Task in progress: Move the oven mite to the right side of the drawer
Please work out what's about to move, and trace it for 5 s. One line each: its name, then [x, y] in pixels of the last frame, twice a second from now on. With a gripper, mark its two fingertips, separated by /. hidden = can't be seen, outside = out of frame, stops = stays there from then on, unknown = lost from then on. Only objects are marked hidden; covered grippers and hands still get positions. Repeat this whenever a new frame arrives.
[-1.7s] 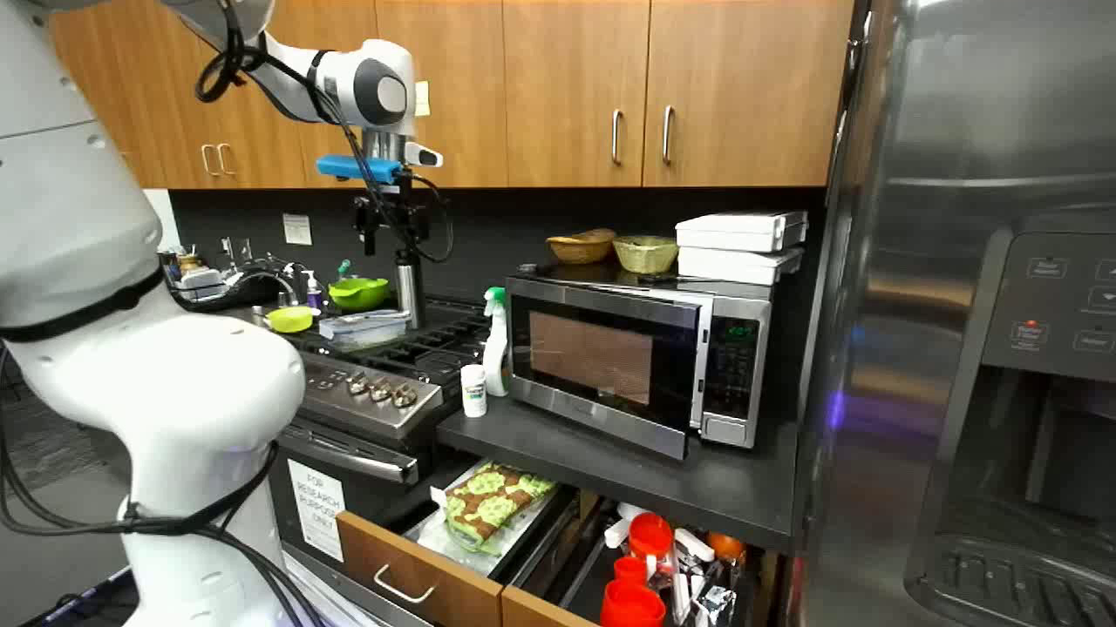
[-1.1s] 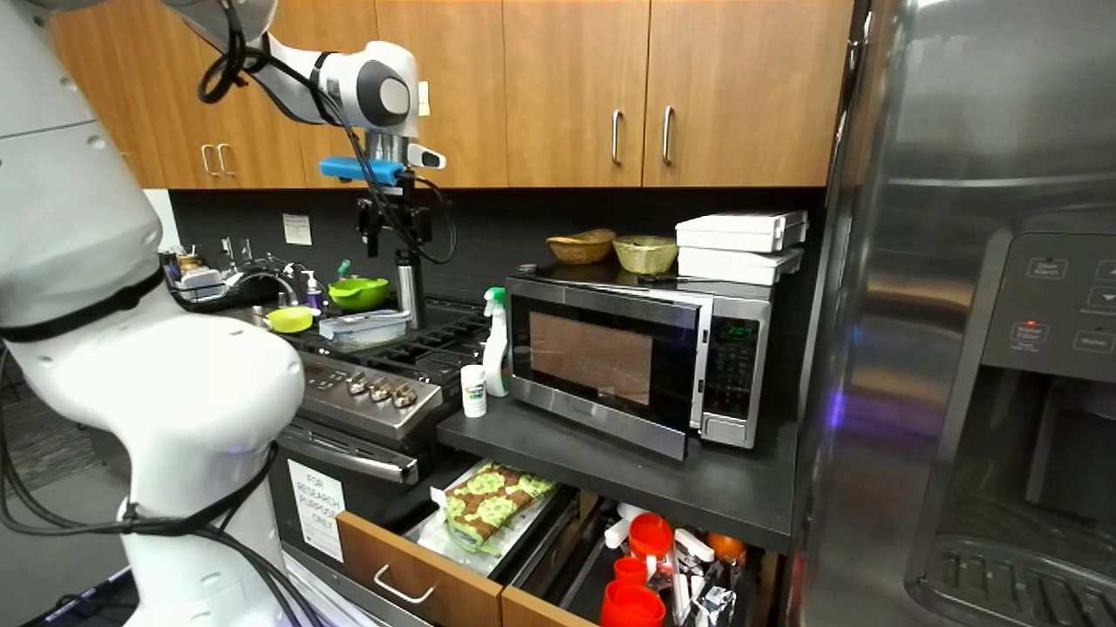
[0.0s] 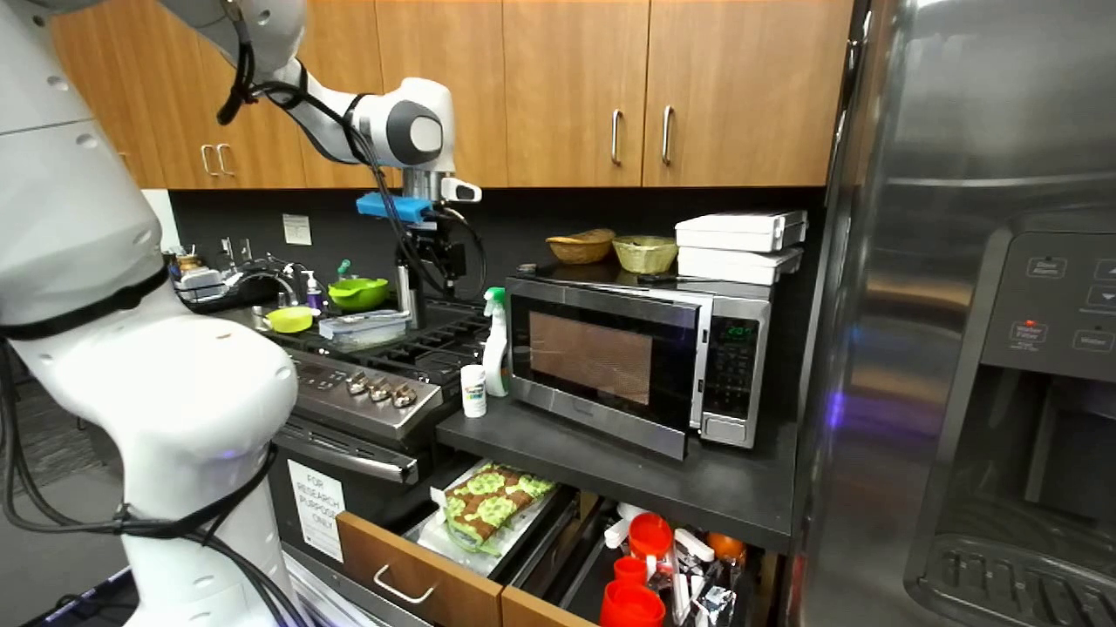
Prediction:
gripper: [449, 298]/[416, 289] [453, 327]/[423, 315] [461, 354]/[433, 339] [477, 373]/[451, 356] [475, 403]/[454, 384] [479, 409]/[461, 389] [493, 402]/[477, 382] [483, 401]/[470, 380] [471, 416]/[459, 394] stops

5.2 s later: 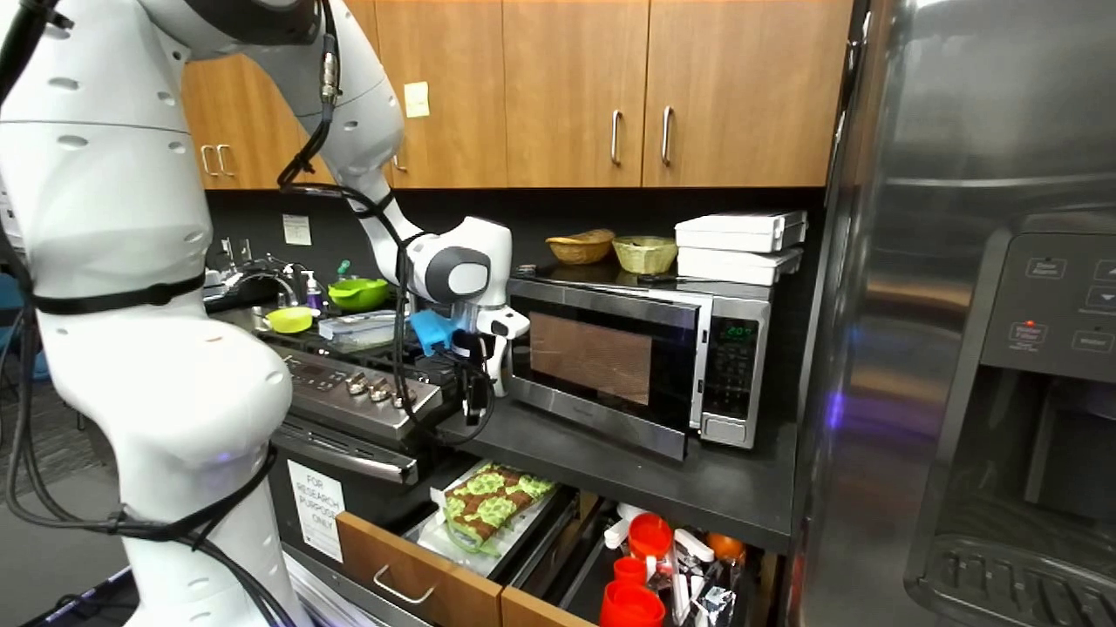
gripper: [472, 422]/[461, 399] [478, 445]/[469, 421] [478, 469]/[471, 443] [479, 490]/[471, 463] [474, 505]/[461, 475] [466, 518]/[450, 488] [473, 519]/[454, 488] [486, 529]/[467, 498] [496, 536]/[475, 504] [496, 543]/[476, 509] [487, 542]/[470, 512]

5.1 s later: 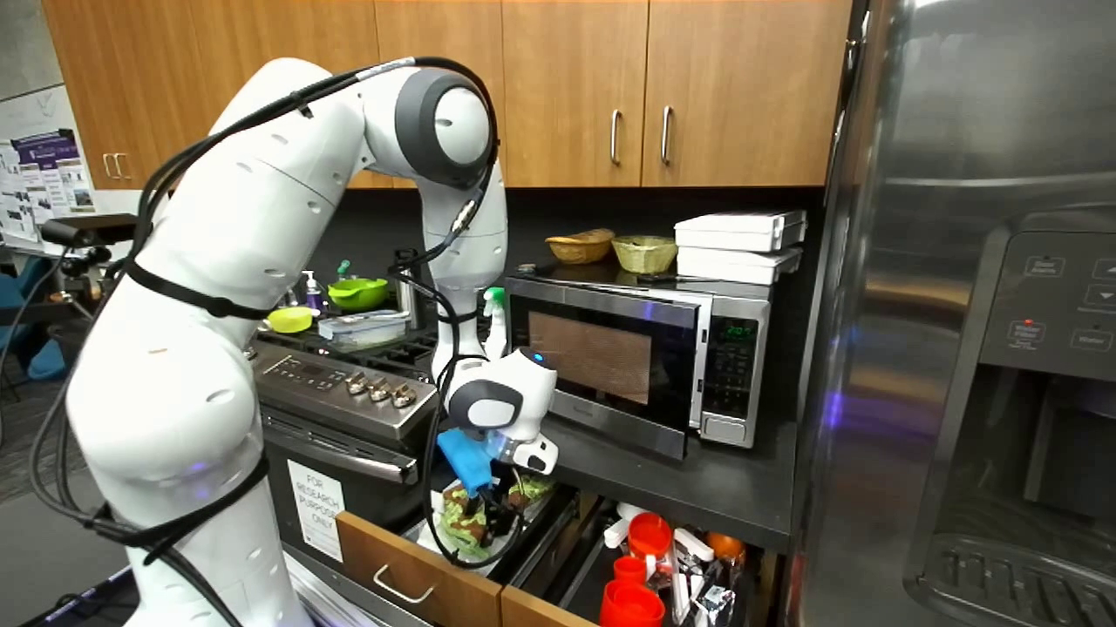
green and brown patterned oven mitt: [490, 509] [490, 508] [490, 503] [486, 497] [483, 491] [483, 485] [481, 480] [481, 472] [481, 464] [487, 459] [494, 455]
gripper: [486, 542]/[470, 514] [482, 540]/[474, 525] [481, 528]/[477, 521] [475, 518]/[472, 513] [471, 507]/[467, 502] [469, 493]/[466, 488] [467, 483]/[464, 478] [463, 468]/[461, 464] [463, 453]/[461, 449] [469, 440]/[466, 436] [481, 430]/[478, 427]

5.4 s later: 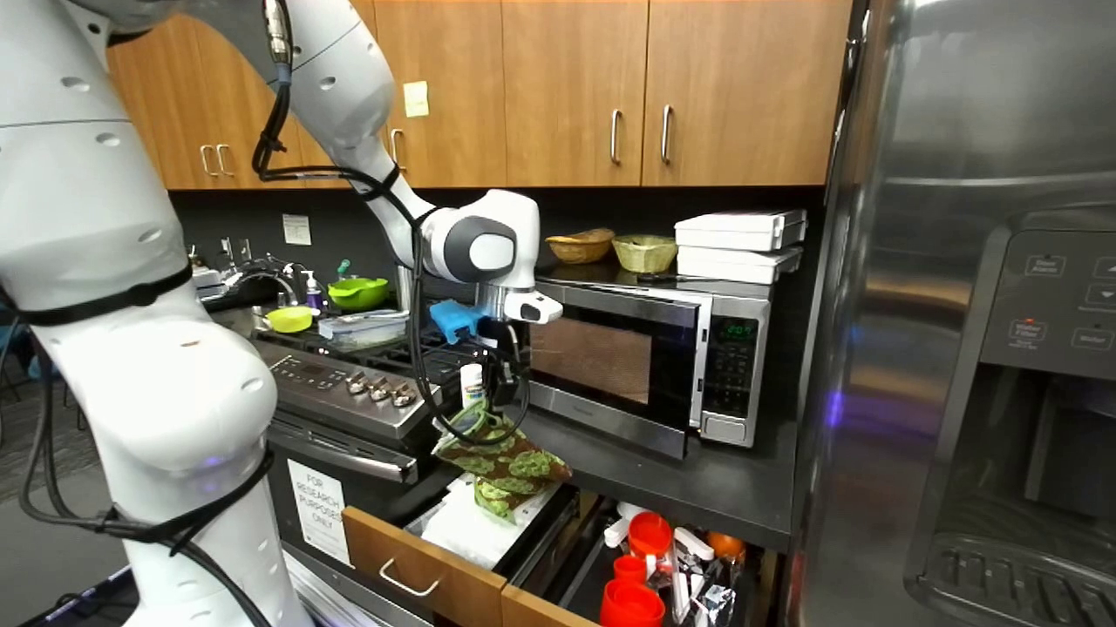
green and brown patterned oven mitt: [499, 451] [509, 447] [517, 443] [524, 441] [540, 442] [560, 444] [572, 446] [586, 447] [604, 451] [623, 456] [639, 462]
gripper: [495, 423]/[493, 420] [512, 415]/[510, 412] [522, 410]/[521, 406] [531, 405]/[530, 401] [546, 403]/[545, 399] [558, 400]/[558, 396] [566, 399]/[566, 396] [579, 399]/[580, 395] [600, 402]/[600, 397] [618, 403]/[619, 398] [628, 409]/[629, 404]

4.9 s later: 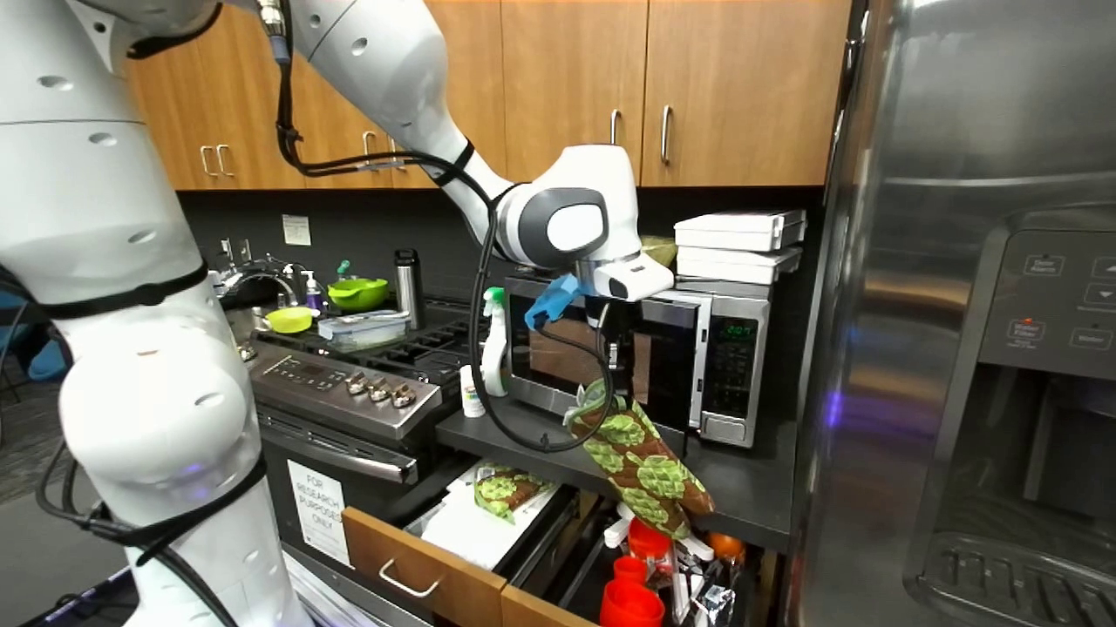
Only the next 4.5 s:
green and brown patterned oven mitt: [636, 460] [648, 473] [661, 493] [651, 507] [642, 520] [628, 541] [610, 566] stops
gripper: [626, 406]/[627, 401] [636, 419]/[637, 414] [641, 439]/[642, 433] [623, 466]/[625, 461] [606, 485]/[609, 479] [601, 495]/[604, 489] [597, 501]/[608, 477] [580, 489]/[596, 455] [535, 459]/[547, 429] [492, 440]/[497, 414]

